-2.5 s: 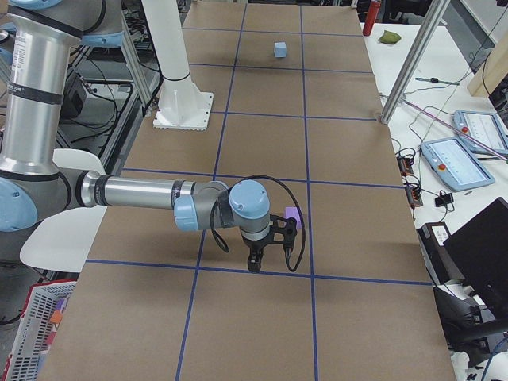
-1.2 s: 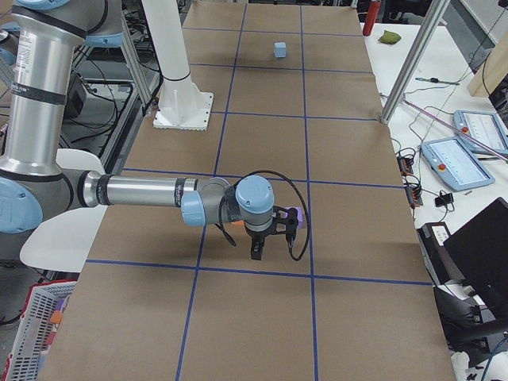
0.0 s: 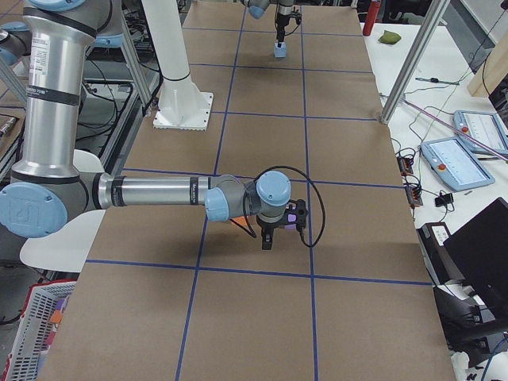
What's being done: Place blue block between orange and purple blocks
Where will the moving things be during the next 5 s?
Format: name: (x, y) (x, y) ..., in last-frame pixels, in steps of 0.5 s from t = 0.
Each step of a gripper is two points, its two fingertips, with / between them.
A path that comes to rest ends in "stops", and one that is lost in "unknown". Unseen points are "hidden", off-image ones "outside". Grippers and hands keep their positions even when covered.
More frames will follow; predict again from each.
light blue block: (280, 50) (280, 50) (284, 50) (287, 55) (283, 75) (277, 102) (272, 124) (273, 127) stops
robot's left gripper: (277, 40)/(278, 47) (279, 42)/(280, 50) (280, 46)/(281, 51) (289, 47)/(291, 51) (283, 73)/(283, 77) (277, 107)/(277, 112) (272, 120)/(272, 125) (274, 115)/(274, 126) (283, 90)/(284, 101) (286, 57)/(285, 65) (286, 50)/(285, 58)
robot's right gripper: (267, 218)/(266, 243) (267, 218)/(266, 243) (267, 217)/(266, 243) (267, 213)/(266, 239) (266, 209)/(265, 235) (266, 206)/(266, 232) (268, 203)/(269, 228) (279, 188)/(280, 212) (294, 154)/(295, 175) (290, 126)/(290, 143) (280, 113)/(280, 128)

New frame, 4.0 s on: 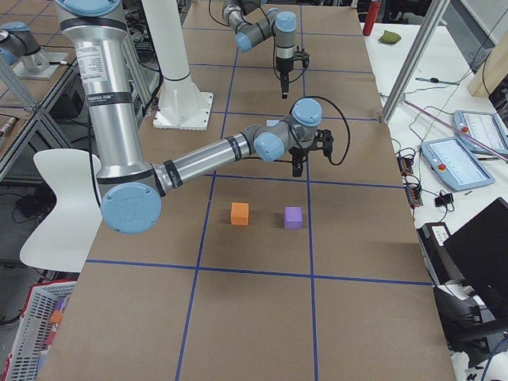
light blue block: (273, 129) (273, 129) (273, 129) (273, 129) (274, 129) (277, 128) (280, 126) (277, 159) (273, 194) (271, 202) (268, 209)
robot's left gripper: (283, 89)/(284, 99) (286, 56)/(285, 64) (286, 50)/(285, 58) stops
robot's right gripper: (294, 153)/(295, 174) (290, 125)/(290, 142) (279, 113)/(280, 128) (276, 115)/(277, 129) (275, 119)/(276, 133) (275, 122)/(275, 132) (281, 120)/(281, 128) (290, 149)/(290, 158) (278, 186)/(277, 196) (273, 201)/(272, 212) (270, 205)/(270, 215)

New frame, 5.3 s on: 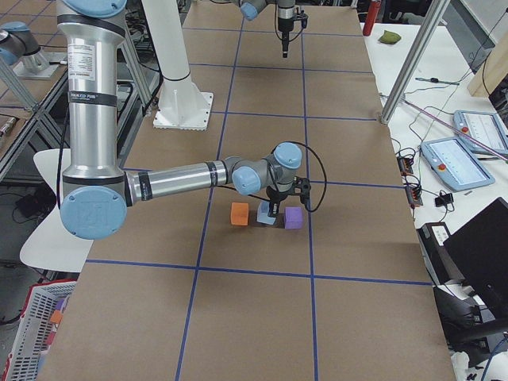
robot's left gripper: (285, 50)/(285, 58) (285, 50)/(285, 58) (285, 48)/(284, 56) (285, 48)/(284, 56) (285, 48)/(284, 56) (285, 48)/(284, 56) (285, 41)/(284, 49) (290, 19)/(287, 28) outside/(293, 2) outside outside
robot's right gripper: (272, 206)/(271, 216) (272, 209)/(271, 219) (271, 207)/(270, 220) (273, 205)/(272, 216) (280, 194)/(278, 214) (287, 187)/(284, 210) (293, 198)/(291, 223) (292, 207)/(292, 233) (291, 209)/(291, 235) stops

